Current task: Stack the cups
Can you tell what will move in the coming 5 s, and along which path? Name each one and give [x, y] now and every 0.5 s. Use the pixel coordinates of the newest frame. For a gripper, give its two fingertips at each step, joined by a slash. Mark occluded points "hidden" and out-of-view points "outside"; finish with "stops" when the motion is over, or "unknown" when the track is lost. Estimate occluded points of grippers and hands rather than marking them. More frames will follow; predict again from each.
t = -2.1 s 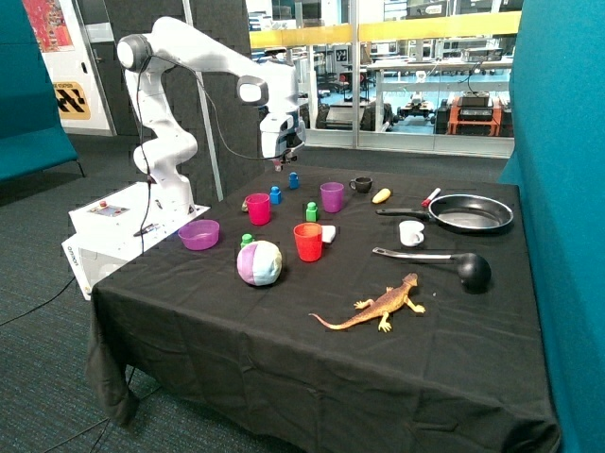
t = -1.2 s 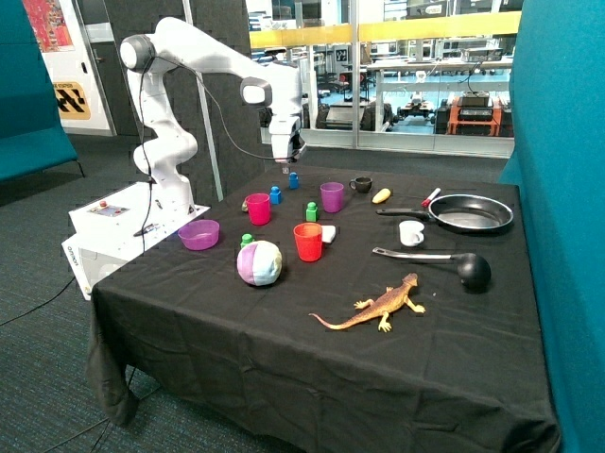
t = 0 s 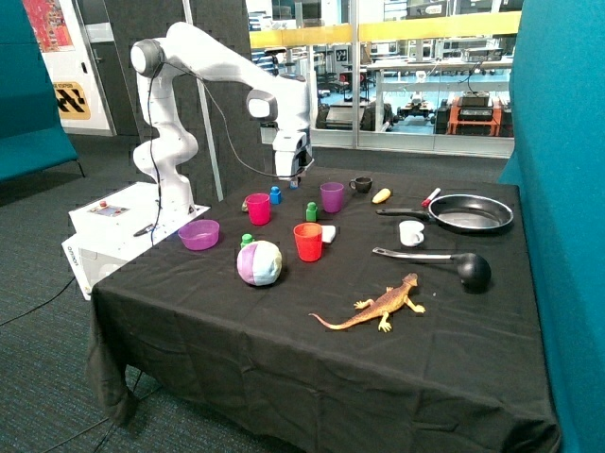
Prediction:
gripper: [296, 185]/[298, 183] [299, 192]/[304, 186] [300, 201]/[308, 193] [302, 208]/[311, 199] [304, 212]/[312, 204] [307, 220]/[314, 212] [309, 227]/[315, 219] [309, 231]/[315, 225] stops

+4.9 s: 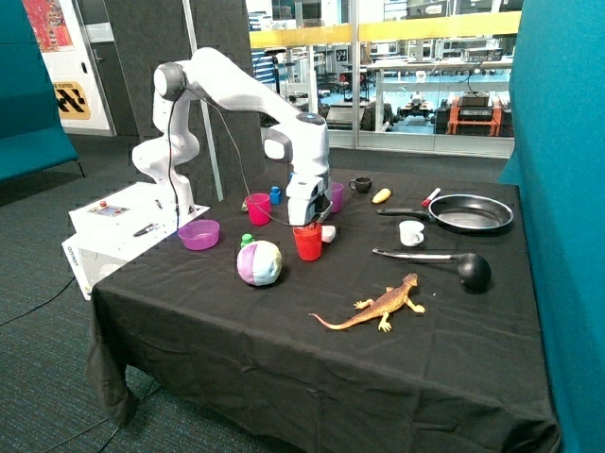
red plastic cup: [308, 242] [306, 236] [303, 230] [298, 219] [291, 204] [285, 191] [277, 182] [269, 175] [261, 176] [256, 179] [253, 182]
gripper: [312, 228]/[312, 227] [310, 225]/[311, 225] [307, 216]/[307, 216] [301, 205]/[301, 205] [293, 191]/[294, 191] [286, 178]/[287, 178] [279, 169]/[279, 168] [271, 164]/[271, 164] [261, 165]/[261, 165] [257, 168]/[257, 168] [254, 172]/[254, 172]

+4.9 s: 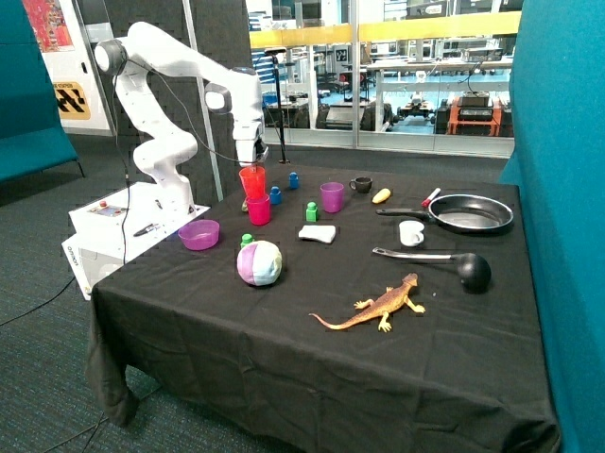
red plastic cup: [253, 182] [253, 185] [254, 187] [255, 191] [256, 194] [257, 195] [259, 196] [257, 204] stops
gripper: [255, 172]/[255, 171] [254, 174]/[254, 174] [255, 177]/[255, 177] [256, 179]/[256, 179] [257, 184]/[257, 184] [258, 185]/[258, 185] [260, 183]/[260, 183] [258, 184]/[259, 180] [257, 183]/[258, 179] [262, 178]/[264, 172] [274, 173]/[275, 168]

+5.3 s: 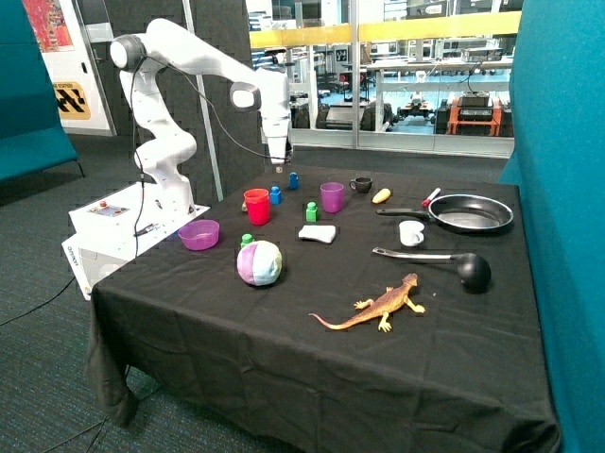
gripper: [281, 171]/[281, 167] [292, 170]/[292, 165] [305, 170]/[303, 165] [314, 171]/[312, 166] [321, 174]/[319, 170] [324, 179]/[322, 174] [326, 183]/[325, 178] [328, 185]/[326, 180] [329, 187]/[327, 183] stops

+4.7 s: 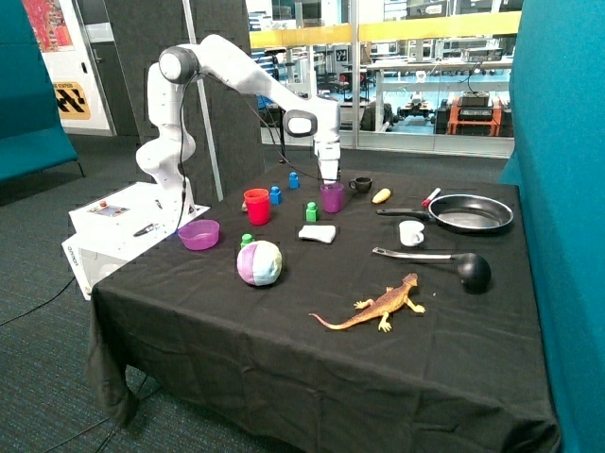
purple plastic cup: [332, 196] [328, 197] [328, 197] [329, 191] [327, 182] [320, 173] [308, 167] [293, 165] [281, 166] [273, 167] [266, 168]
gripper: [328, 190]/[327, 185] [327, 188]/[327, 187] [327, 188]/[327, 187] [328, 181]/[328, 181] [326, 172]/[325, 172] [318, 162]/[318, 162] [308, 155]/[308, 155] [293, 154]/[293, 154] [281, 154]/[281, 154] [272, 155]/[272, 155] [266, 156]/[266, 156]

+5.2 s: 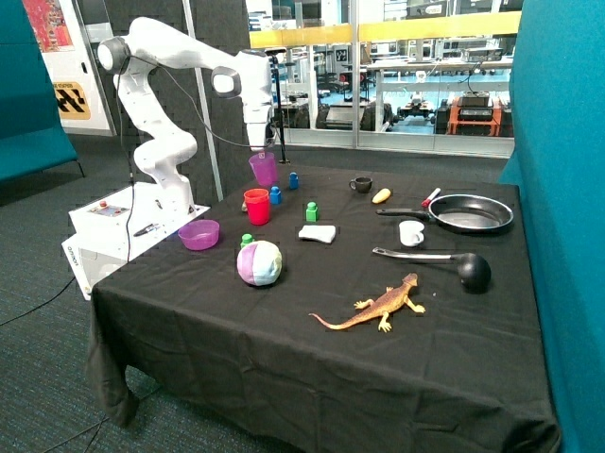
purple plastic cup: [264, 169] [256, 173] [253, 176] [251, 179] [251, 182] [251, 185] [252, 187] [255, 188] stops
gripper: [263, 158]/[263, 157] [256, 161]/[256, 161] [252, 165]/[252, 165] [250, 167]/[251, 167] [250, 170]/[250, 170] [250, 173]/[250, 173] [251, 177]/[251, 177] [255, 177]/[255, 176] stops

